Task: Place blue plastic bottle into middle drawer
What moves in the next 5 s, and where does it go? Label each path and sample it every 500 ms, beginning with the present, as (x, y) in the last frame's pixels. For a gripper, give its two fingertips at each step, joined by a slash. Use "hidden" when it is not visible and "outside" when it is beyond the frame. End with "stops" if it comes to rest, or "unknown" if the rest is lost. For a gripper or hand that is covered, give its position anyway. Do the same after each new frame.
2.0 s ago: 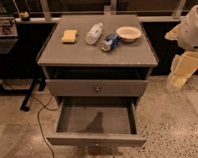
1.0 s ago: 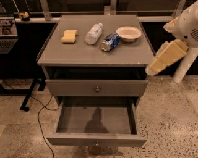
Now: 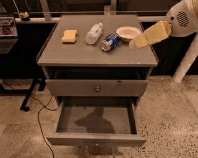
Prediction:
robot gripper with yellow fingers: (131, 46)/(133, 44) (131, 51)/(133, 48) (126, 47)/(129, 44) (121, 40)/(124, 38) (118, 35)/(121, 34) (115, 29)/(119, 30) (112, 21)/(133, 21) (110, 13)/(147, 13) (107, 8)/(147, 14) (106, 9)/(146, 14) (97, 5)/(137, 12)

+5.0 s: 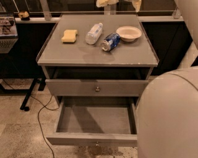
clear plastic bottle with blue label: (94, 34) (94, 34) (94, 34) (94, 34) (94, 34) (94, 34) (94, 34) (94, 34) (94, 36) (94, 38) (94, 38)
blue soda can: (110, 42) (110, 42) (110, 42) (110, 42) (110, 42) (110, 42) (110, 42) (110, 42) (111, 45) (111, 47) (111, 47)
robot gripper with yellow fingers: (97, 5)/(137, 12) (84, 5)/(123, 12) (76, 8)/(114, 16) (78, 16)/(115, 25) (79, 20)/(115, 29) (78, 21)/(112, 31) (76, 22)/(110, 31) (74, 25)/(108, 33) (73, 26)/(107, 34) (74, 28)/(107, 35) (75, 33)/(107, 38)

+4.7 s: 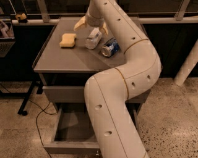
clear plastic bottle with blue label: (94, 38) (94, 38) (94, 38) (93, 38) (93, 37) (94, 37) (96, 36) (101, 34) (105, 33) (109, 35) (108, 40)
blue soda can: (111, 47) (111, 47) (111, 47) (111, 47) (111, 47) (111, 47) (111, 47) (112, 48) (117, 49) (119, 50) (120, 51)
robot gripper with yellow fingers: (75, 30)/(107, 37) (75, 34)/(106, 39) (80, 36)/(104, 39) (86, 36)/(101, 38) (87, 37)/(101, 38) (87, 37)/(101, 38) (90, 36)/(104, 36) (93, 34)/(108, 33) (98, 33)/(111, 32) (101, 34)/(113, 32) (100, 39)/(111, 38)

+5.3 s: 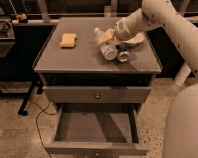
clear plastic bottle with blue label: (105, 44) (104, 48) (104, 52) (102, 57) (99, 63) (99, 68) (104, 77) (110, 86) (113, 93) (113, 96) (113, 100)
robot gripper with yellow fingers: (99, 43)/(110, 42) (97, 46)/(107, 46) (95, 50)/(105, 51) (93, 55)/(102, 56) (91, 61)/(99, 62) (89, 66)/(98, 68) (94, 74)/(102, 76) (100, 83)/(107, 86) (105, 91)/(111, 94) (104, 94)/(111, 97) (105, 97)/(112, 101)

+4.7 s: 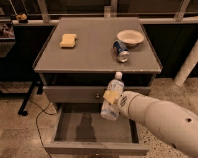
clear plastic bottle with blue label: (113, 97) (113, 101) (113, 106) (117, 112) (117, 114) (117, 114) (116, 115) (117, 117) (118, 119) (116, 119) (114, 120)
robot gripper with yellow fingers: (104, 94)/(111, 98) (105, 98)/(112, 102) (106, 102)/(113, 107) (110, 109)/(117, 113) (111, 111)/(118, 115) (111, 111)/(117, 115) (111, 111)/(117, 116) (112, 113)/(118, 118) (113, 114)/(119, 120) (111, 114)/(118, 120) (109, 116)/(116, 120)

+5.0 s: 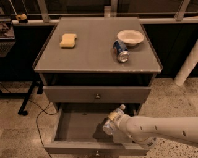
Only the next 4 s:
clear plastic bottle with blue label: (114, 120) (113, 121) (111, 121) (107, 120) (106, 120) (105, 120) (105, 120) (104, 120) (103, 121)
robot gripper with yellow fingers: (109, 116)/(116, 120) (108, 117)/(116, 121) (107, 117)/(114, 121) (103, 116)/(111, 120) (102, 116)/(109, 120) (101, 117)/(109, 120) (100, 117)/(109, 120) (100, 116)/(109, 120) (98, 116)/(111, 121)

